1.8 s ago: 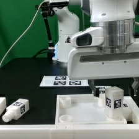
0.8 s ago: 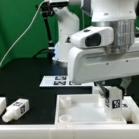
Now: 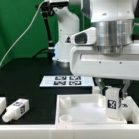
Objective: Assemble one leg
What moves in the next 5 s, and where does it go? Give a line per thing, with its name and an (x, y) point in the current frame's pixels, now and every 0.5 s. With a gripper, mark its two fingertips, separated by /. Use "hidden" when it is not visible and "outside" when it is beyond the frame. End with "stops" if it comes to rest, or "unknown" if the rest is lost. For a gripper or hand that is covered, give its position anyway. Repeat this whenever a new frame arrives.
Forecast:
gripper: (108, 95)/(120, 97) (109, 95)/(117, 98) (106, 94)/(123, 99) (99, 95)/(126, 98) (101, 98)/(130, 97) (102, 99)/(127, 95) (108, 98)/(120, 97) (108, 98)/(120, 98) (108, 97)/(119, 99) (105, 96)/(123, 99) (97, 98)/(125, 97)

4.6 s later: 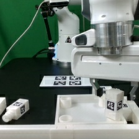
gripper: (102, 96)/(128, 98) (96, 98)/(125, 97) (104, 99)/(129, 95) (105, 101)/(123, 96) (109, 100)/(119, 98) (109, 99)/(121, 98) (108, 99)/(120, 100) (108, 98)/(118, 101) (103, 96)/(129, 101) (103, 99)/(131, 98) (103, 100)/(129, 97)

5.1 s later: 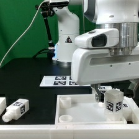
gripper: (103, 101)/(128, 96) (107, 100)/(121, 97) (108, 100)/(120, 98) (108, 99)/(120, 100) (108, 98)/(117, 100) (106, 96)/(124, 100) (105, 96)/(134, 97) (102, 99)/(128, 95) (103, 99)/(122, 95) (107, 98)/(118, 96) (108, 98)/(121, 98)

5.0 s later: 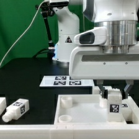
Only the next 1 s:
white table leg with tags: (114, 106) (110, 106) (107, 105)
white square tabletop: (90, 110) (89, 109) (88, 108)
white table leg with tags: (125, 109) (126, 116) (127, 119)
gripper: (108, 98)/(121, 98) (102, 97)/(114, 98) (102, 90)/(116, 93)

